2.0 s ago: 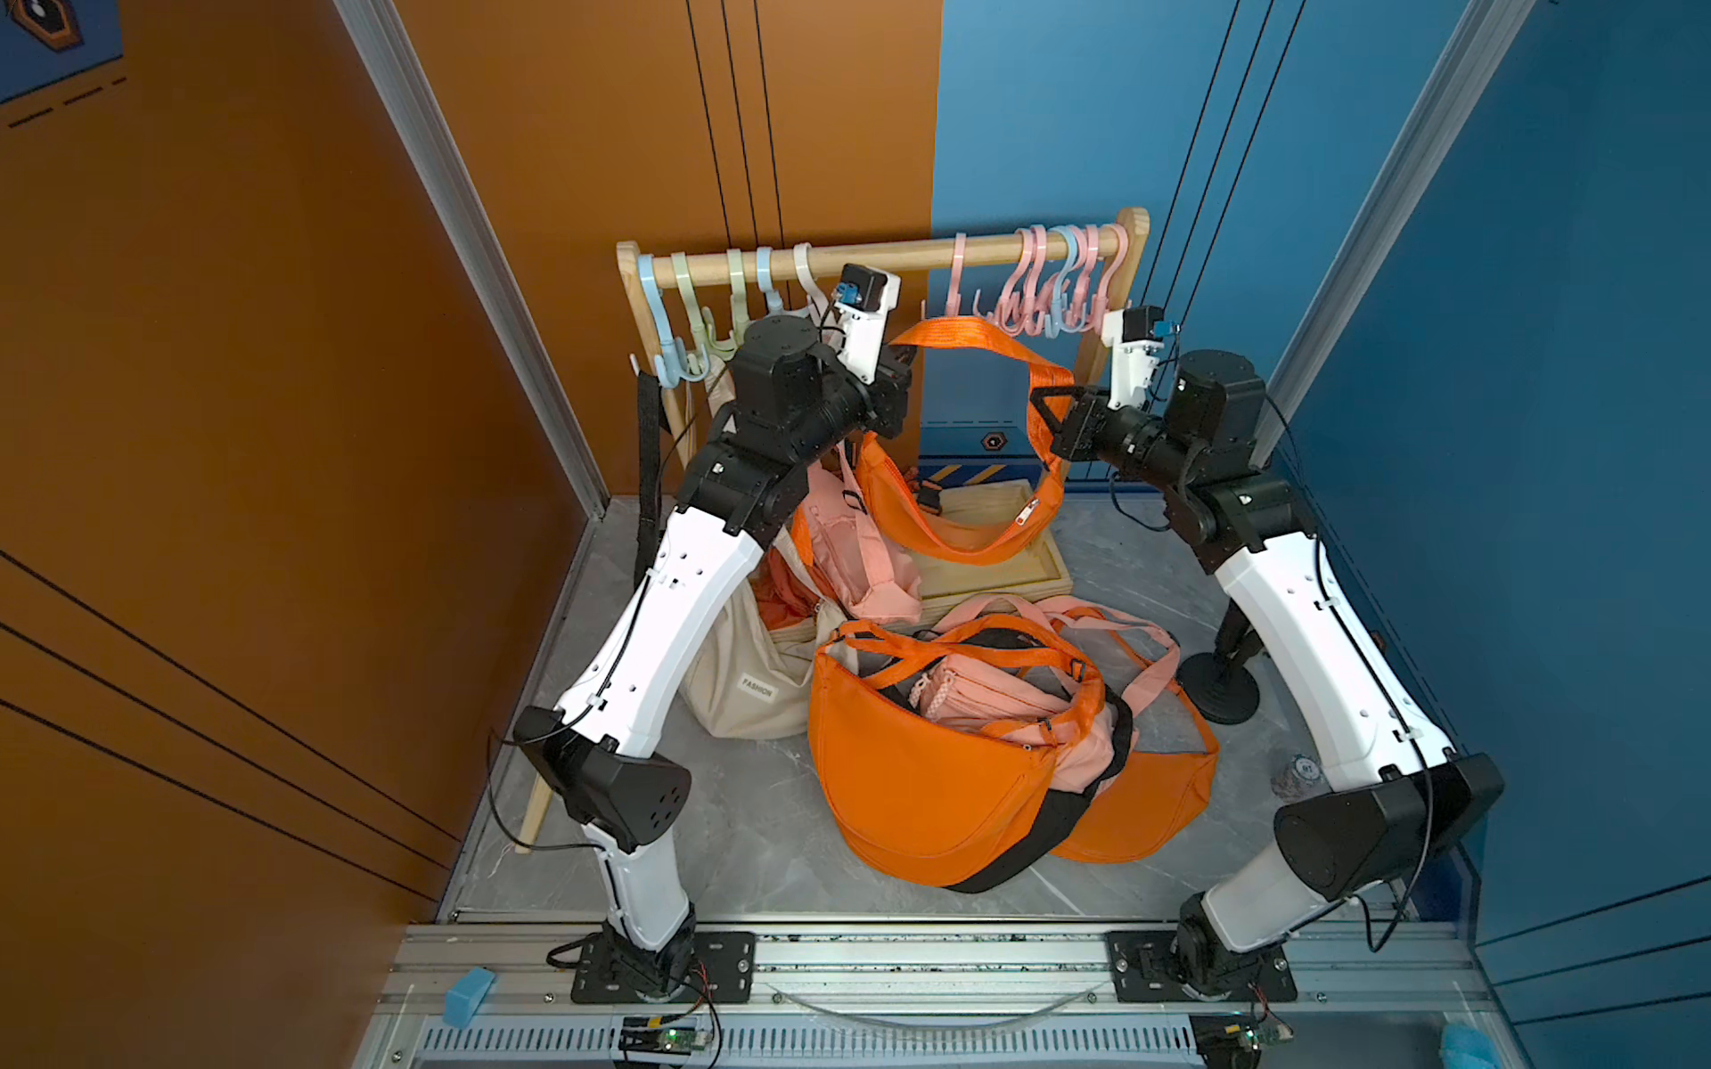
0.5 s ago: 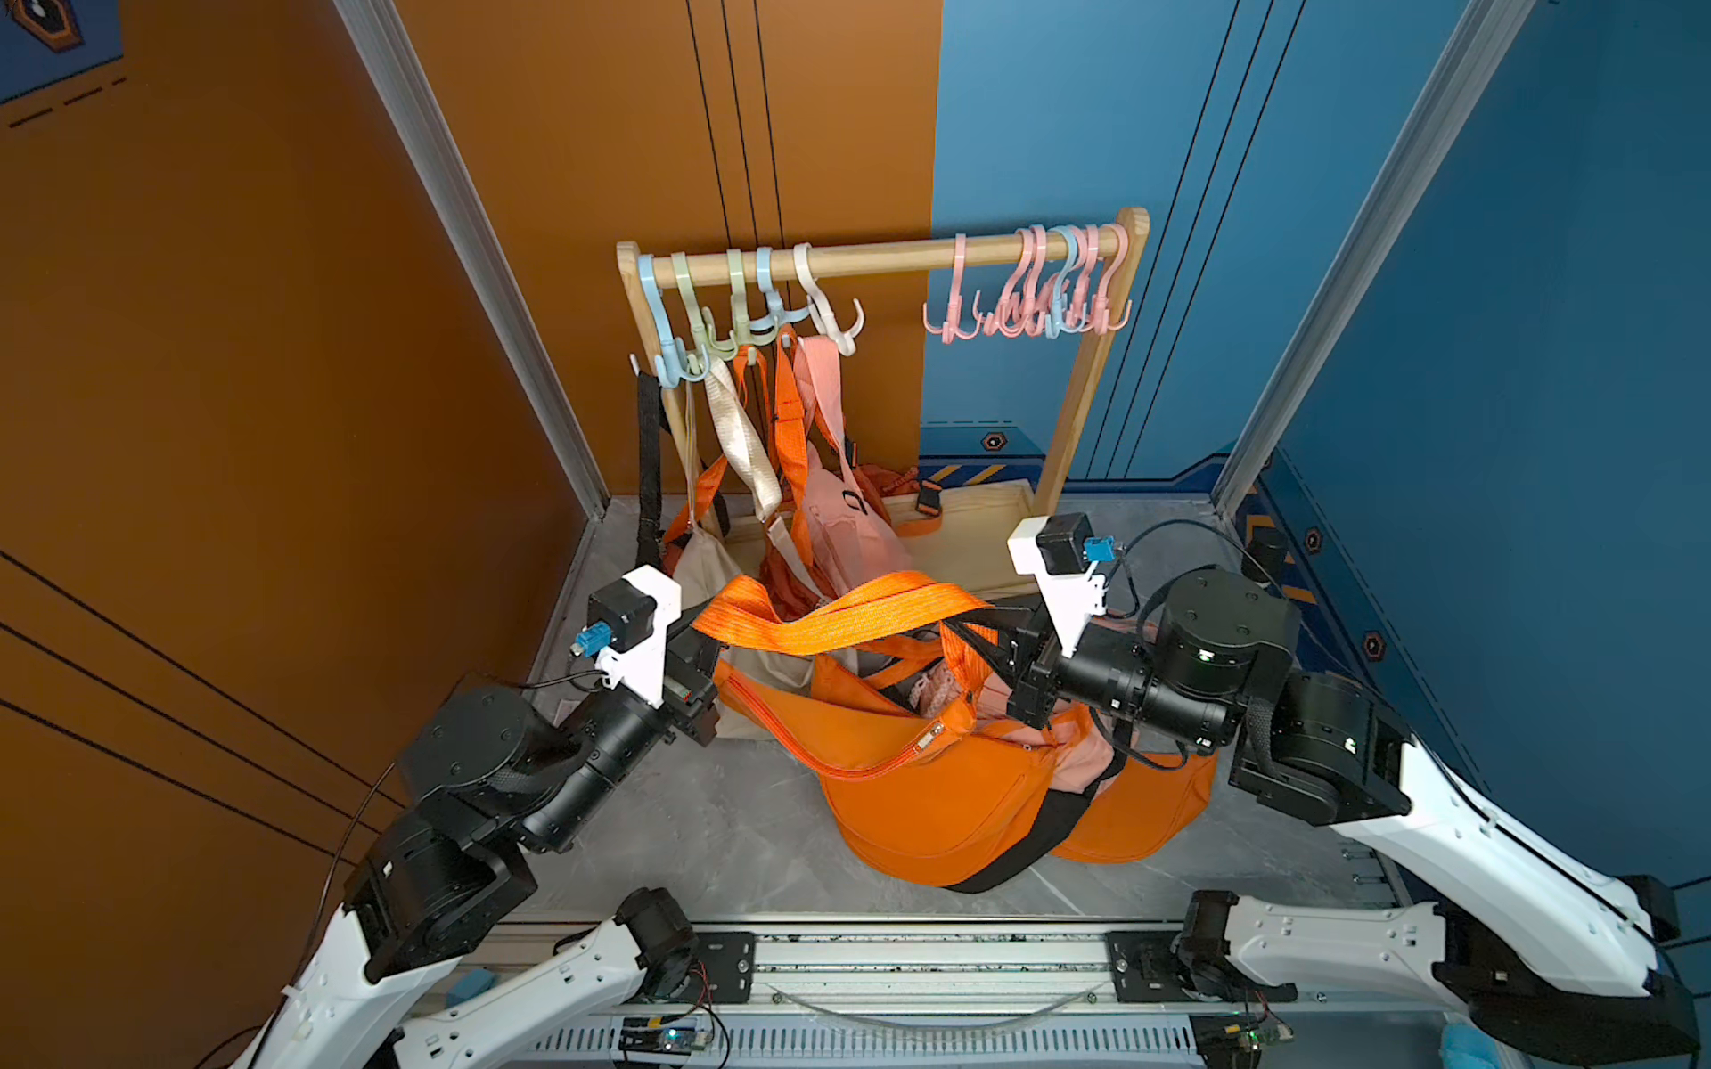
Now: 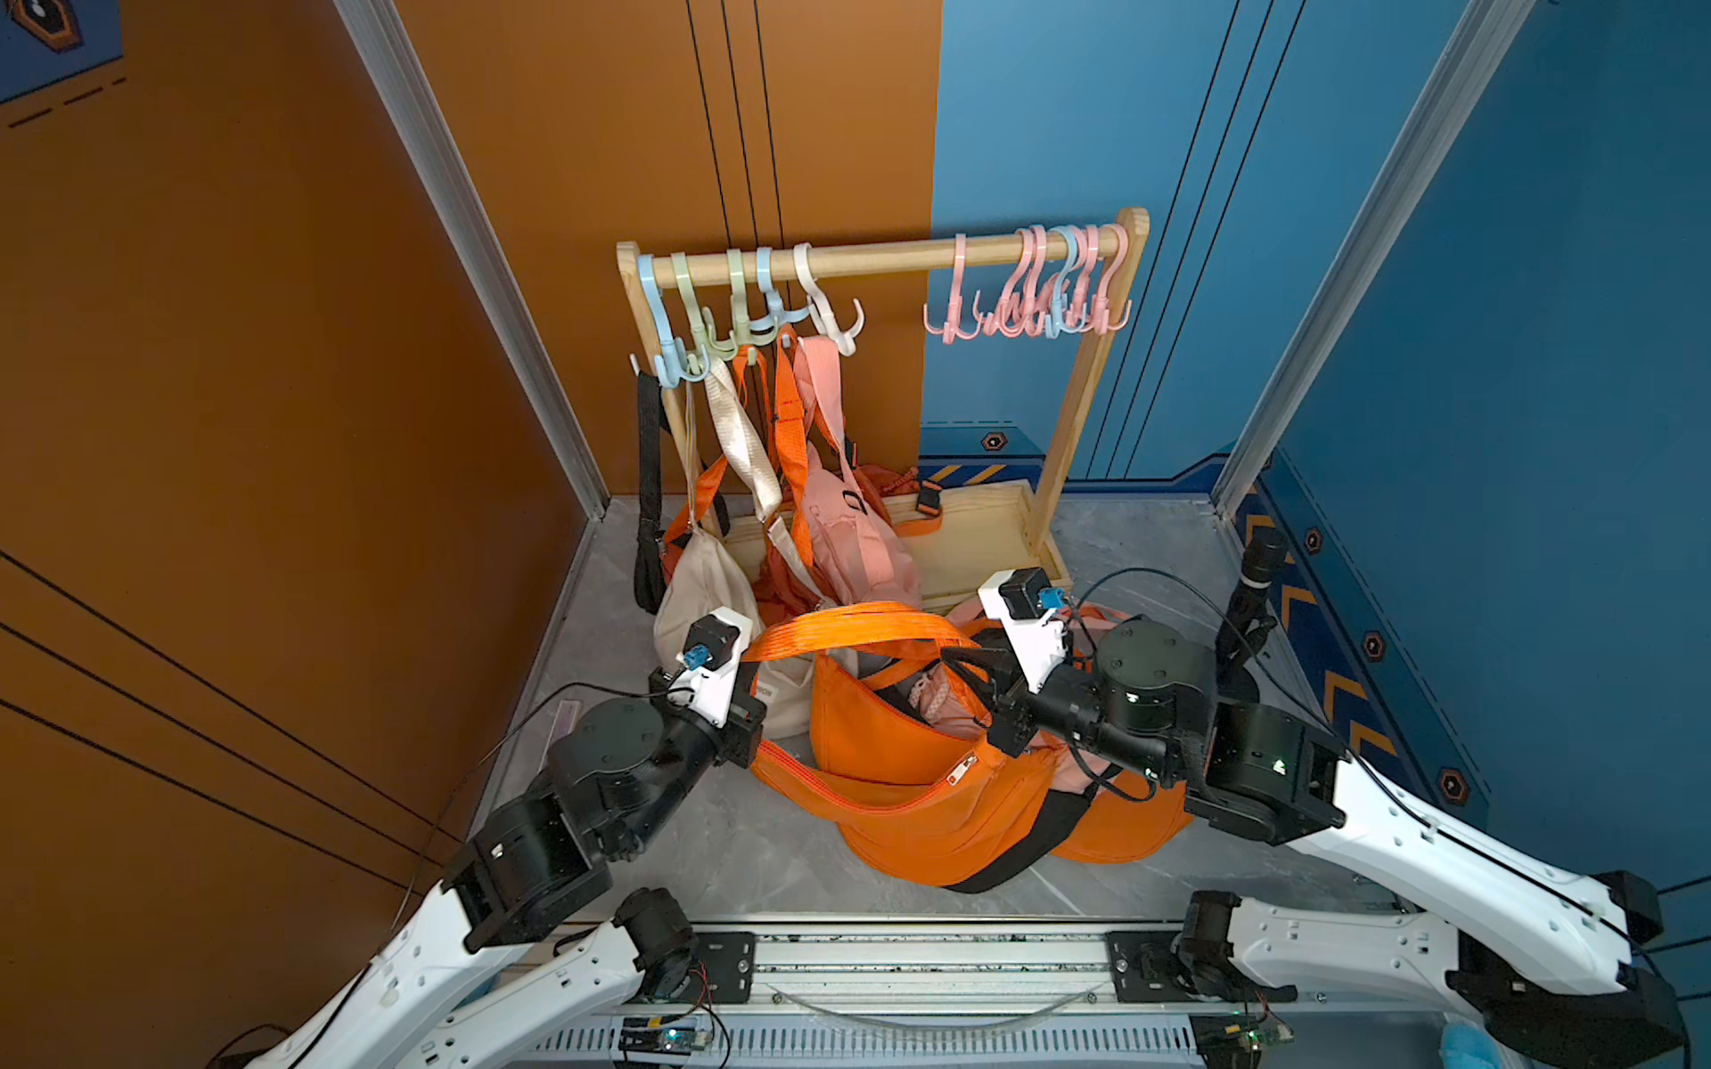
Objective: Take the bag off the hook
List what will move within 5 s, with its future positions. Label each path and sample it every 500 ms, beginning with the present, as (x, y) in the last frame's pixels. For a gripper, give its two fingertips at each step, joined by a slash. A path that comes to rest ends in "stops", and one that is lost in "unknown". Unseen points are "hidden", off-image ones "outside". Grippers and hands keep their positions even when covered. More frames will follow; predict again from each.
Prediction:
bright orange sling bag: (872, 727) (904, 727) (936, 717) (966, 705) (977, 697) (973, 703) stops
left gripper: (746, 660)/(757, 665) (810, 644)/(821, 649) (858, 638)/(868, 643) (901, 631)/(912, 637) (919, 617)/(940, 624) (925, 596)/(970, 607) (824, 583)/(884, 593) (699, 629)/(769, 631) (654, 673)/(728, 669) (663, 684)/(735, 683) (667, 683)/(736, 683)
right gripper: (944, 649)/(941, 657) (981, 644)/(979, 652) (1024, 654)/(1022, 662) (1062, 660)/(1059, 669) (1068, 648)/(1066, 667) (1056, 636)/(1059, 676) (1033, 607)/(1040, 655) (957, 532)/(972, 588) (862, 476)/(882, 528) (817, 462)/(837, 509) (837, 452)/(850, 485)

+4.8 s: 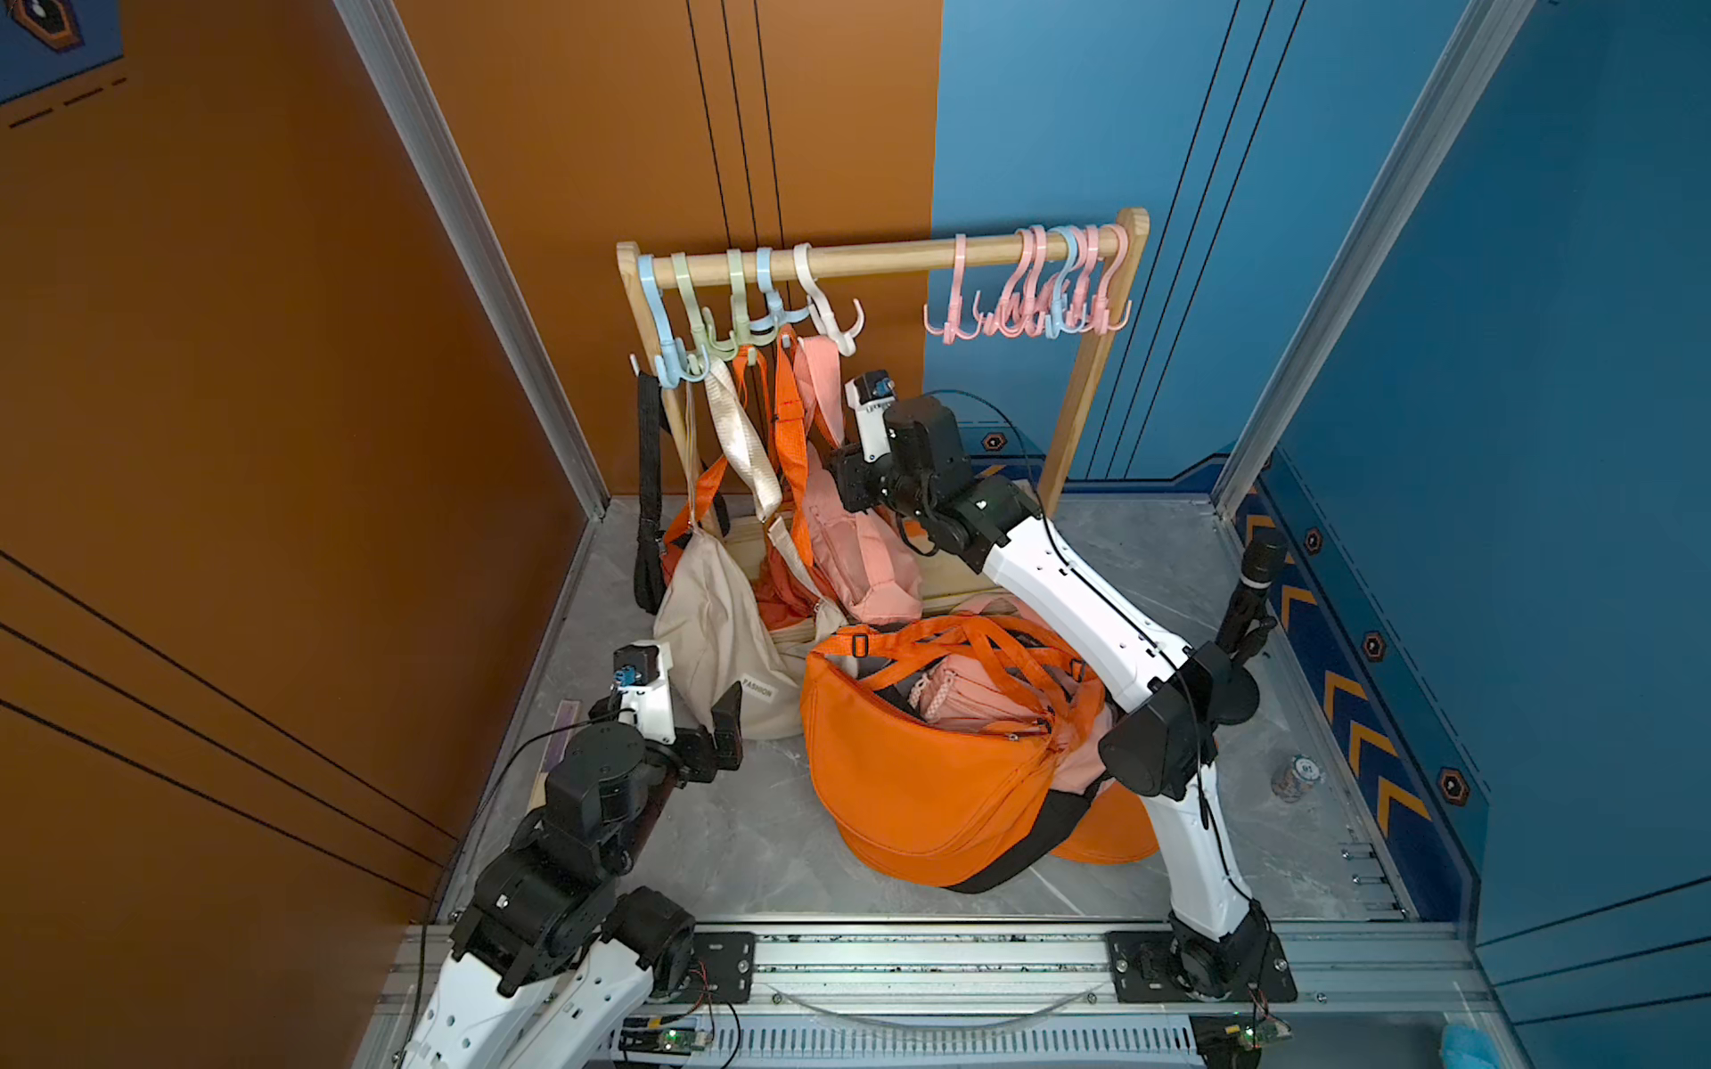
pink sling bag: (853, 513) (861, 508) (893, 486) (914, 478) (948, 479) (960, 474) (946, 477) (941, 473) (949, 478) (925, 462) (900, 455)
rust-red bag with orange strap: (805, 521) (805, 521) (815, 518) (824, 510) (838, 514) stops
wooden rack with hooks: (880, 420) (880, 420) (880, 420) (885, 420) (897, 420) (914, 420) stops
left gripper: (668, 684)/(738, 684) (666, 681)/(732, 681) (676, 644)/(743, 644) (751, 540)/(810, 545) (832, 472)/(887, 481) (863, 442)/(912, 451) (848, 405)/(885, 408) (866, 382)/(880, 385) (869, 382)/(880, 385) (842, 369)/(853, 371) (808, 361)/(818, 364)
right gripper: (824, 457)/(842, 502) (858, 444)/(861, 460) (930, 406)/(930, 420) (976, 409)/(976, 420) (1019, 406)/(1019, 416) (1027, 404)/(1027, 415) (1013, 406)/(1013, 416) (1005, 398)/(1005, 409) (1005, 398)/(1005, 409) (979, 388)/(979, 398) (948, 391)/(948, 402)

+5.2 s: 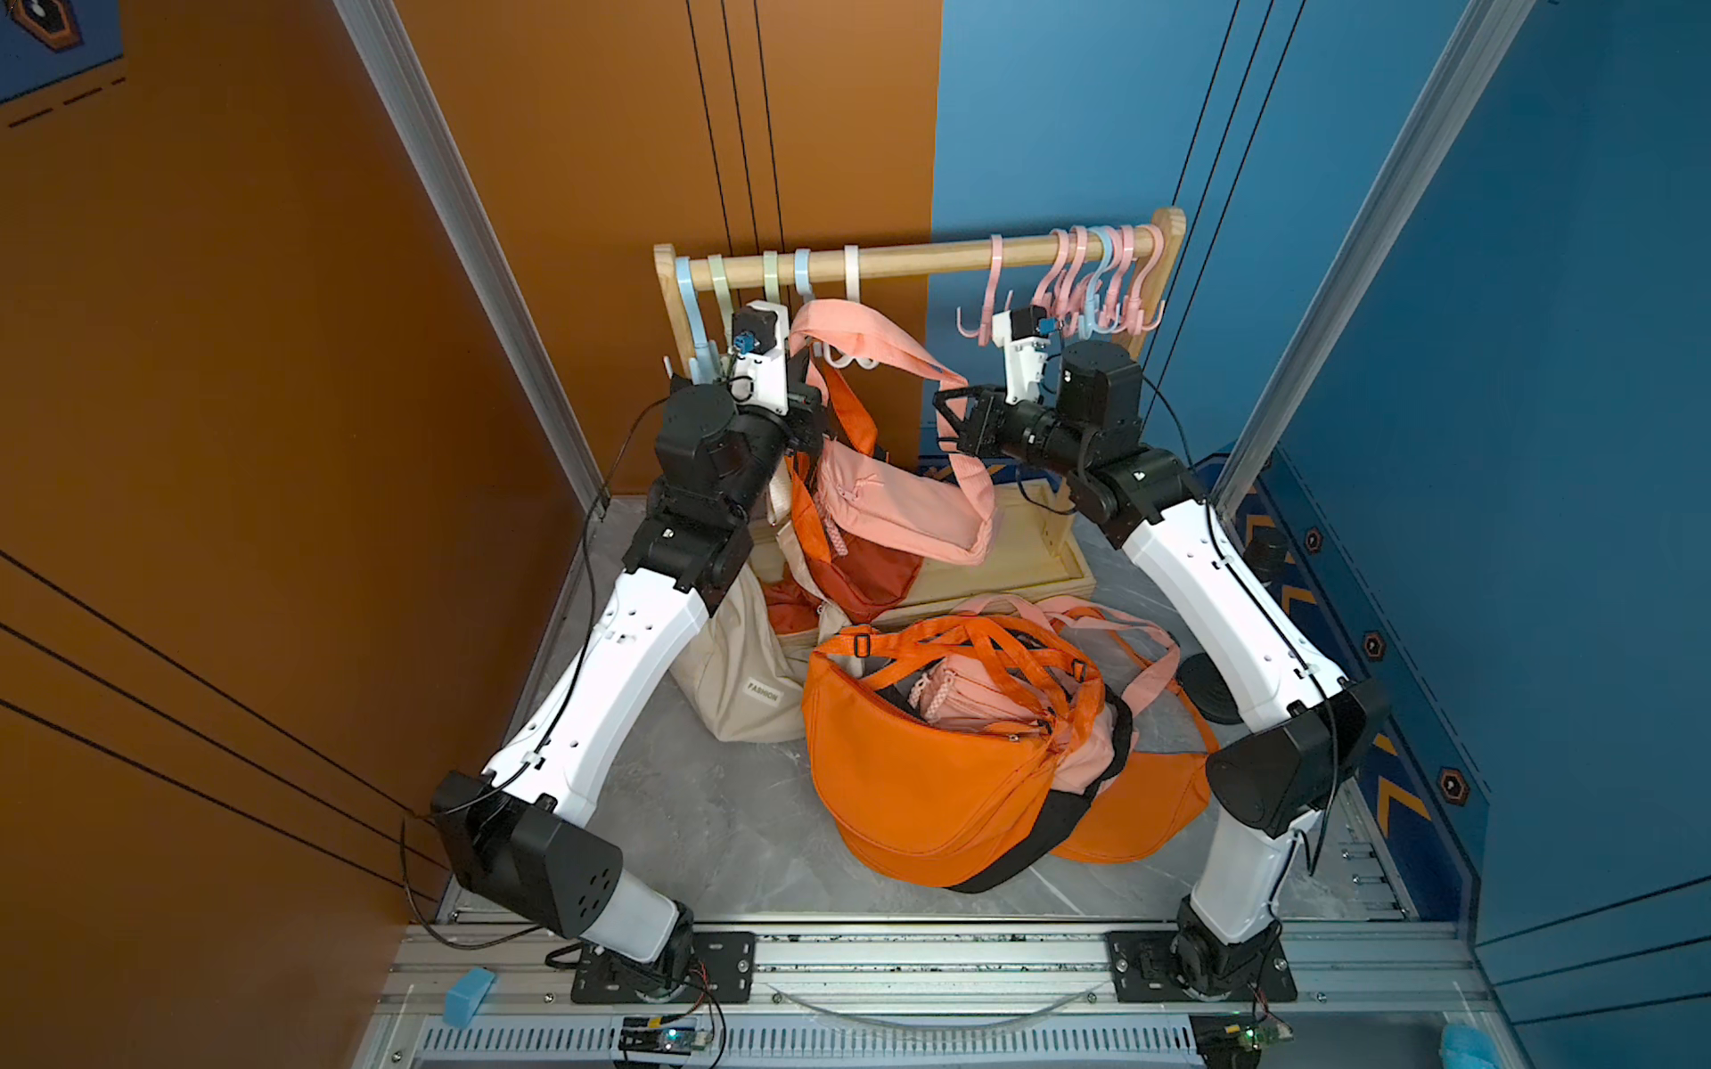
pink sling bag: (890, 452) (873, 469) (824, 575) (797, 652) (808, 690) (821, 725) (831, 737) (831, 745) (831, 754) (815, 765) (813, 767)
left gripper: (794, 358)/(805, 361) (769, 391)/(782, 393) (717, 465)/(731, 468) (617, 604)/(631, 609) (669, 617)/(681, 621) (724, 622)/(735, 625) (775, 617)/(786, 620) (805, 623)/(816, 626) (829, 631)/(839, 633) (814, 636)/(842, 641) (778, 636)/(826, 641)
right gripper: (936, 393)/(936, 404) (926, 415)/(926, 426) (900, 482)/(900, 492) (882, 588)/(882, 599) (899, 596)/(899, 606) (923, 598)/(923, 609) (925, 616)/(925, 624) (921, 638)/(920, 647) (917, 660)/(914, 671) (906, 659)/(909, 681) (898, 657)/(909, 698)

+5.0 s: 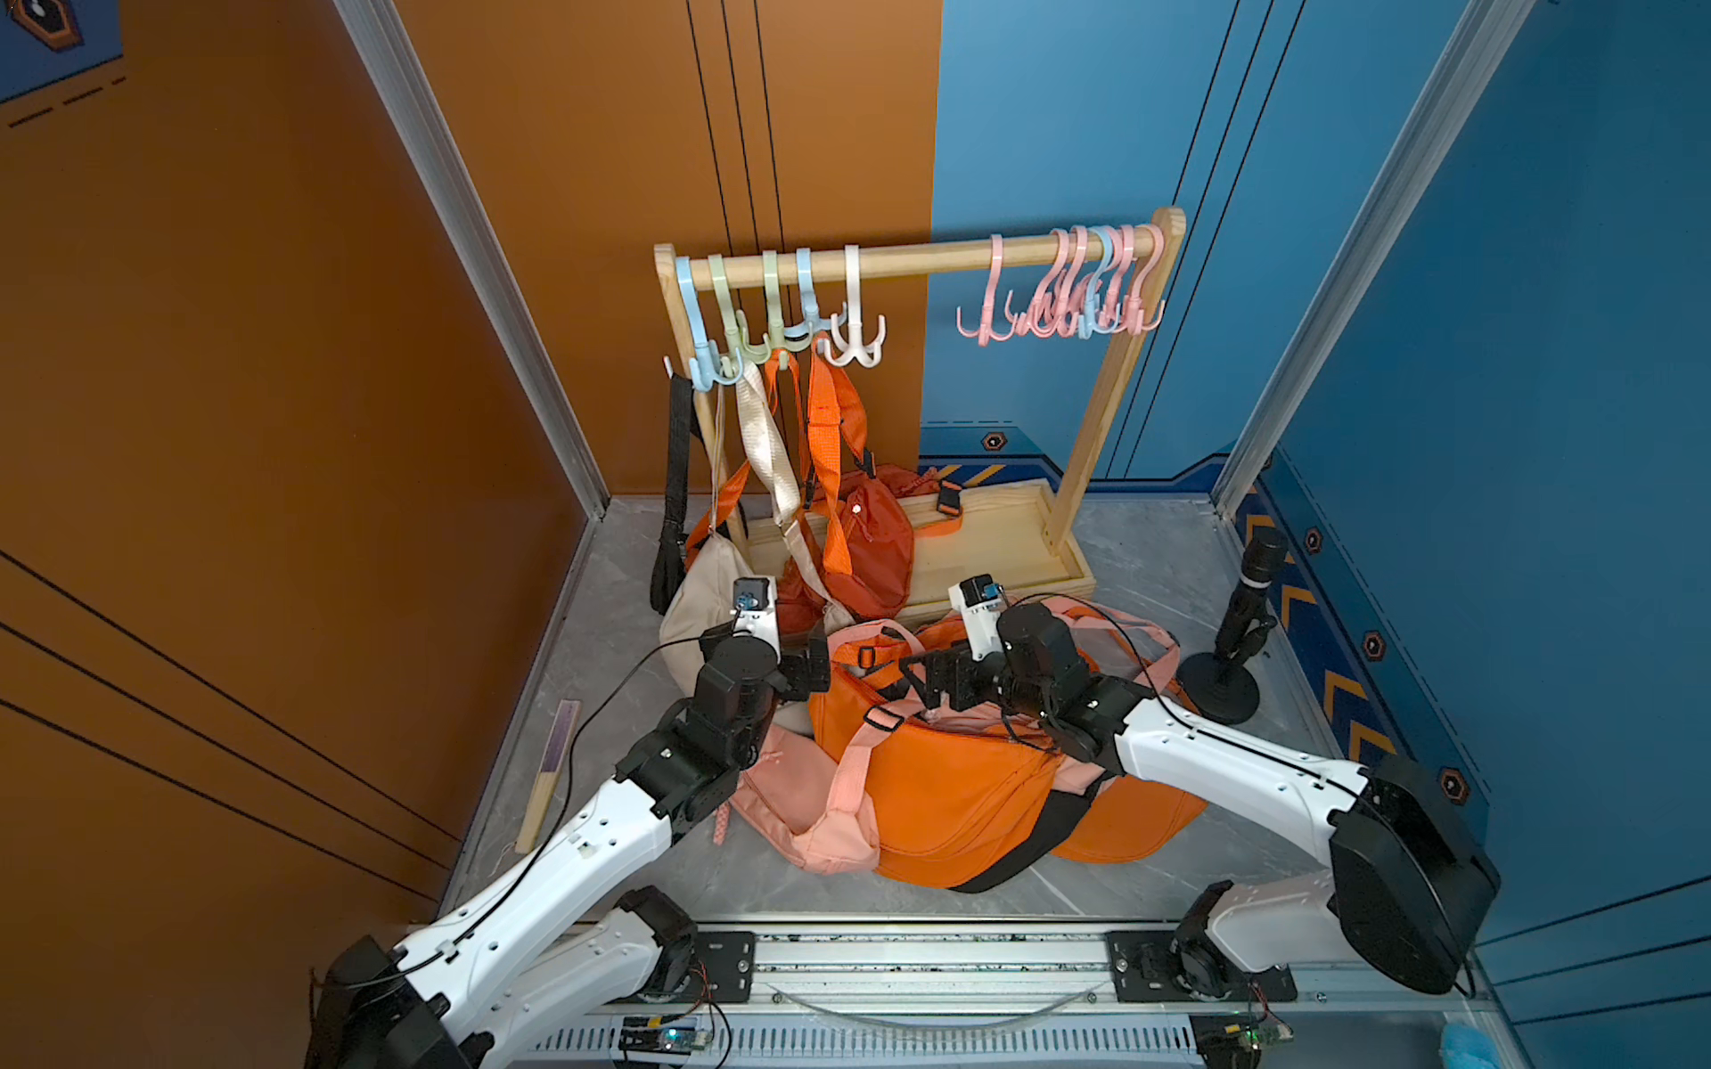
left gripper: (778, 636)/(826, 641) (779, 601)/(828, 607) (780, 567)/(830, 572) (781, 532)/(831, 537) (813, 486)/(858, 492) (818, 462)/(855, 468) (809, 469)/(822, 472) (780, 465)/(793, 468) (767, 463)/(778, 466) (769, 452)/(780, 454) (771, 440)/(782, 443)
right gripper: (898, 657)/(909, 698) (894, 613)/(908, 656) (889, 568)/(907, 614) (885, 524)/(906, 572) (909, 494)/(936, 543) (930, 497)/(954, 545) (915, 485)/(944, 531) (859, 455)/(894, 503) (829, 437)/(862, 475) (833, 425)/(854, 453) (837, 413)/(845, 430)

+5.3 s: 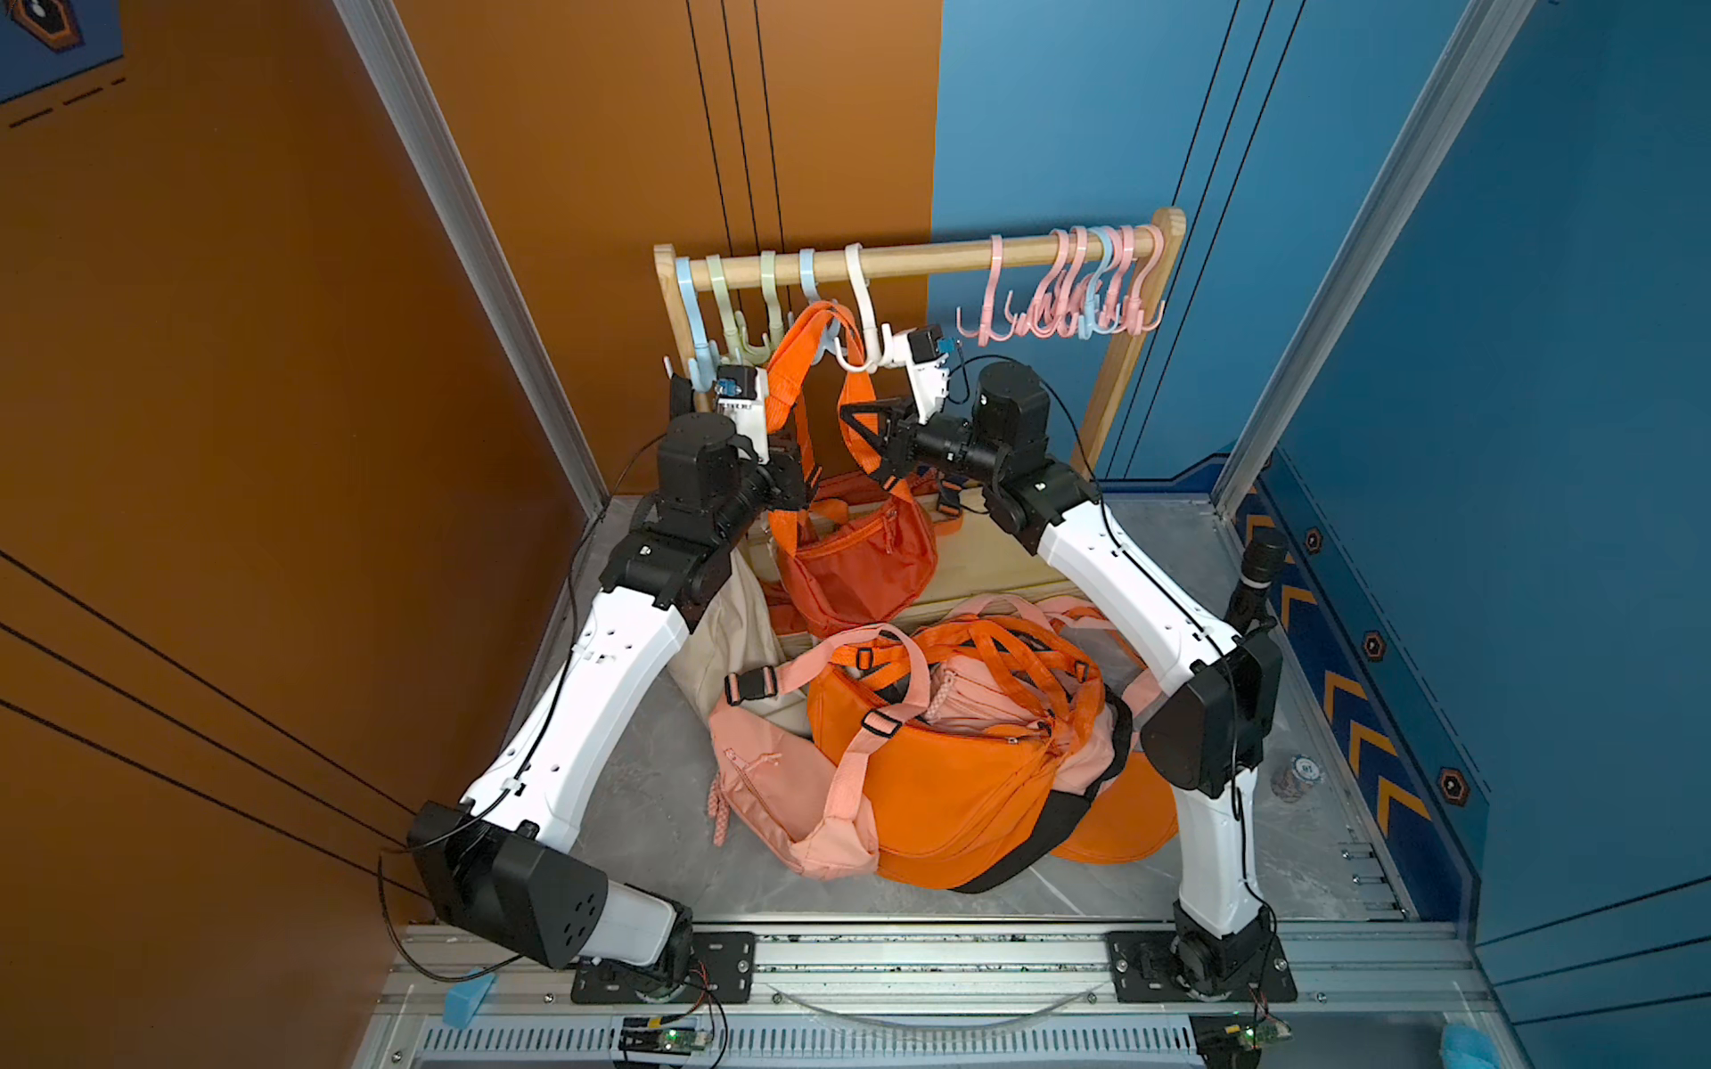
rust-red bag with orange strap: (847, 508) (823, 526) (807, 538) (800, 533) (793, 528) (764, 582) (712, 692) (679, 781) (684, 804) (718, 800) (726, 787)
left gripper: (773, 433)/(783, 436) (739, 433)/(750, 436) (711, 454)/(722, 457) (712, 428)/(723, 430) (690, 417)/(701, 420) (631, 470)/(644, 473) (557, 578)/(570, 581) (492, 664)/(506, 666) (556, 660)/(568, 660) (634, 622)/(645, 622) (661, 595)/(672, 595)
right gripper: (839, 406)/(839, 417) (828, 437)/(828, 446) (818, 437)/(818, 447) (820, 433)/(820, 442) (842, 414)/(842, 422) (847, 456)/(847, 466) (810, 603)/(810, 612) (761, 745)/(761, 753) (754, 741)/(754, 749) (780, 698)/(780, 706) (794, 680)/(794, 688)

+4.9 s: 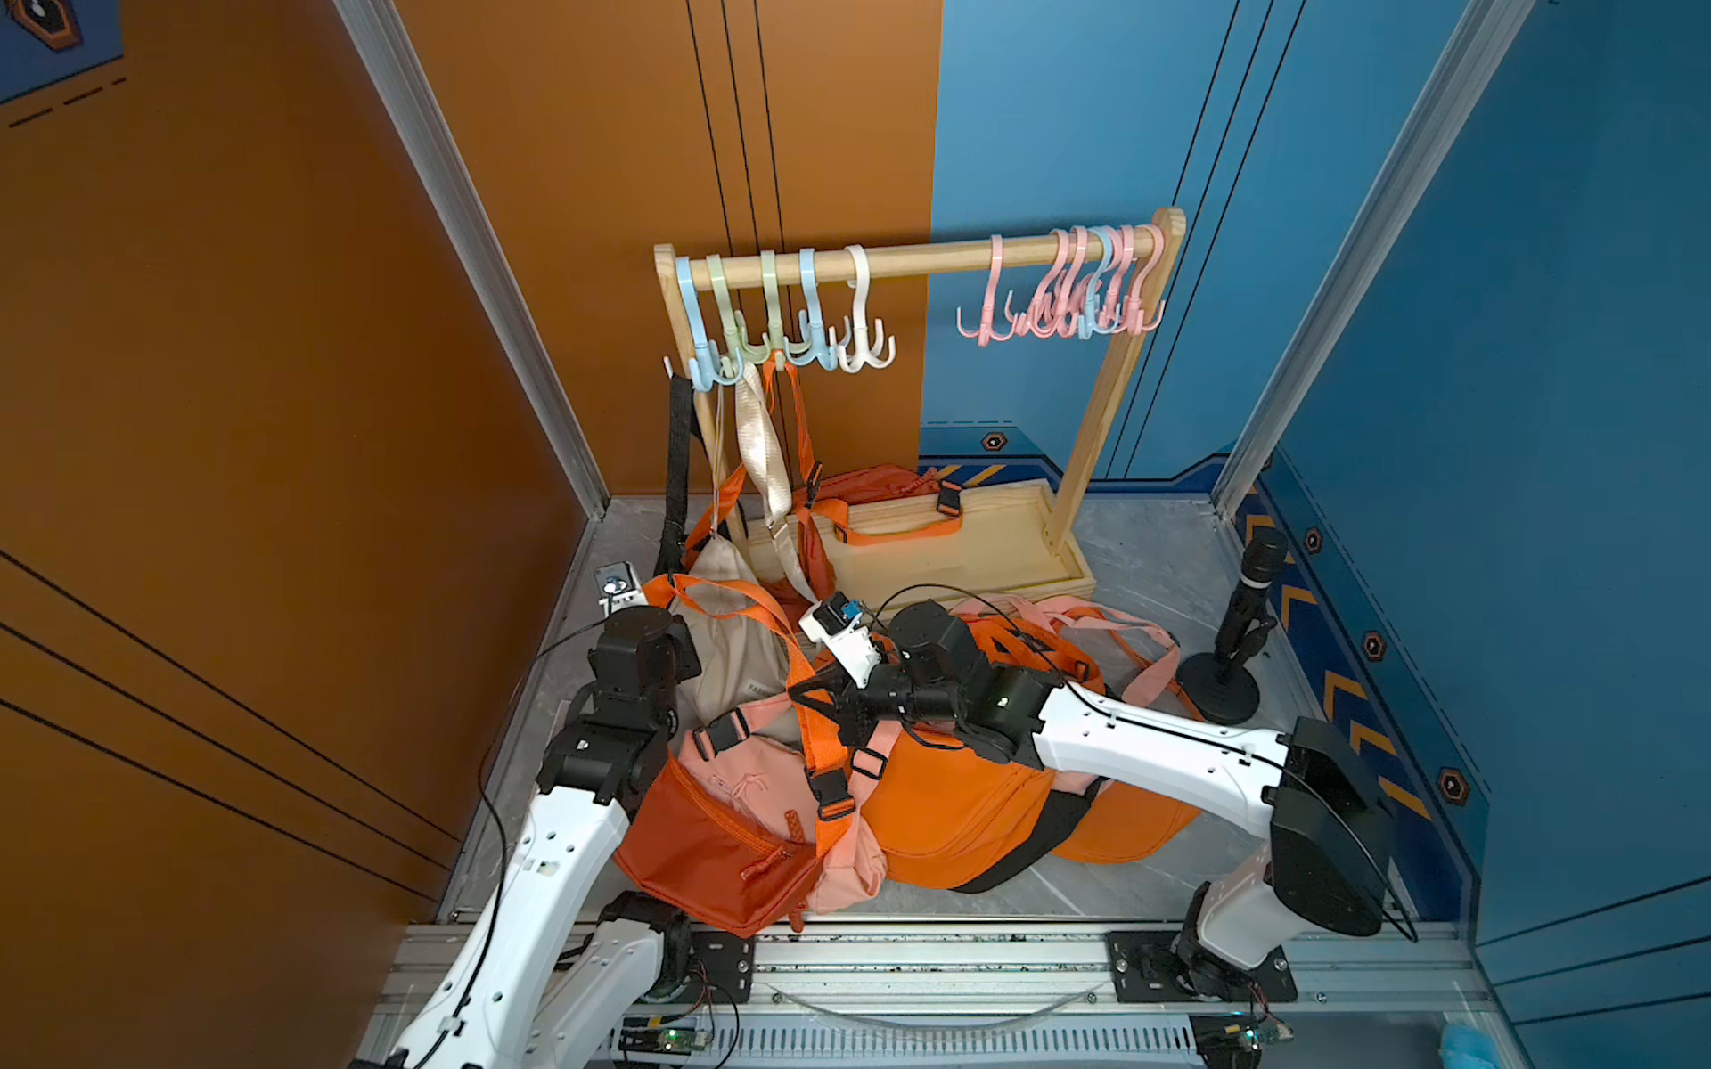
rust-red bag with orange strap: (724, 794) (732, 759) stops
left gripper: (658, 599)/(668, 599) (676, 580)/(687, 580) (679, 587)/(696, 584) (667, 616)/(698, 608) (652, 652)/(698, 636) (667, 591)/(714, 581) (682, 529)/(730, 526) (690, 492)/(733, 490) (697, 467)/(732, 464) (707, 459)/(727, 458) (717, 454)/(727, 454)
right gripper: (789, 687)/(789, 695) (818, 652)/(818, 660) (825, 652)/(825, 662) (836, 650)/(853, 678) (847, 647)/(888, 698) (855, 619)/(896, 669) (864, 591)/(904, 641) (872, 582)/(909, 633) (872, 569)/(908, 619) (843, 534)/(886, 586) (813, 502)/(861, 556)

